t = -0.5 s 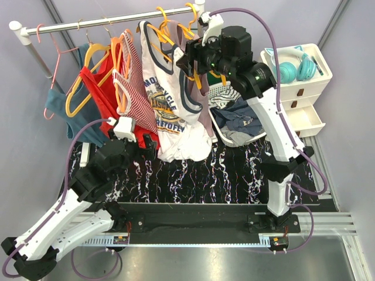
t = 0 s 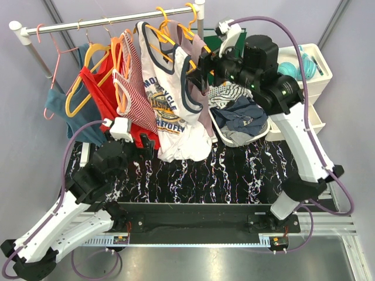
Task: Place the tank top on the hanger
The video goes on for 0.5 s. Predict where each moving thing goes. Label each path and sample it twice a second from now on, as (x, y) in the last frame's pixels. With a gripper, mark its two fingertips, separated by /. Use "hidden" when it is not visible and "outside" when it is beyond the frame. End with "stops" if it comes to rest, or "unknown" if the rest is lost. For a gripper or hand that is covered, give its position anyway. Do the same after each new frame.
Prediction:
robot's left gripper: (131, 138)/(154, 140) (126, 145)/(148, 144)
robot's right gripper: (187, 76)/(205, 64) (210, 134)/(228, 127)

